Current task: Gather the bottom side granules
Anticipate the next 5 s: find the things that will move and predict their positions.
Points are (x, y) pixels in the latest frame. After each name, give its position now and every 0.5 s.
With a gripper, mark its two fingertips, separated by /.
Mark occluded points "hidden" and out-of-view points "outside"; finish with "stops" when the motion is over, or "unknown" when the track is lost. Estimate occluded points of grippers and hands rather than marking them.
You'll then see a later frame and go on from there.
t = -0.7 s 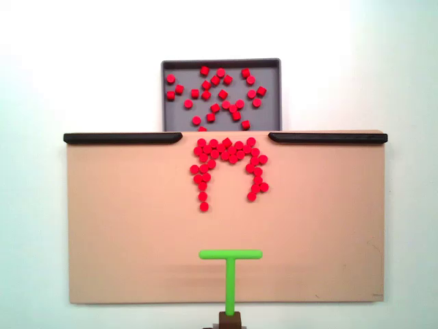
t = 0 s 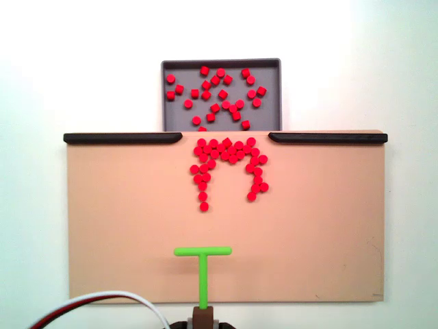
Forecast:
green T-shaped pusher with brown handle: (203, 292) (204, 292) (205, 292) (208, 291) (208, 288) (208, 285) (210, 277) (212, 268) (208, 265) (205, 264) (205, 257)
black robot gripper: (192, 320)/(214, 320) (193, 320)/(214, 320) (195, 319)/(216, 319) (198, 318)/(218, 318) (197, 315)/(218, 315) (198, 312)/(218, 312) (201, 303)/(220, 303) (203, 293)/(221, 293) (198, 290)/(217, 290) (196, 289)/(215, 289) (196, 282)/(215, 282)

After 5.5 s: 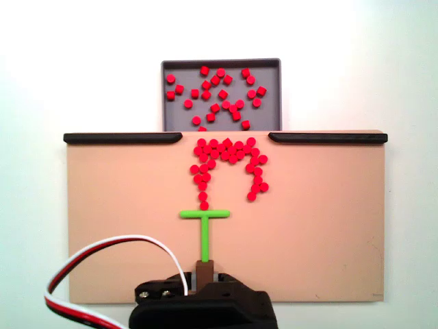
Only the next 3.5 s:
green T-shaped pusher with brown handle: (205, 249) (204, 241) (205, 229) (205, 218) (205, 212) (210, 236) (215, 266) (221, 296)
red granule: (204, 206) (205, 197) (208, 186) (209, 174) (210, 170) stops
red granule: (203, 197) (201, 191) (199, 184) (194, 174) (194, 169) stops
red granule: (203, 186) (201, 182) (201, 177) (201, 170) stops
red granule: (198, 179) (196, 175) (196, 170) (195, 165) (194, 161) stops
red granule: (206, 177) (207, 176) (209, 175) (215, 171) (219, 169) stops
red granule: (194, 169) (193, 167) (190, 164) (187, 162) stops
red granule: (203, 168) (203, 168) (204, 167) (208, 164) (209, 161) stops
black robot gripper: (196, 273)/(214, 273) (195, 265)/(214, 265) (196, 253)/(214, 253) (196, 241)/(214, 241) (196, 236)/(214, 236) outside outside outside

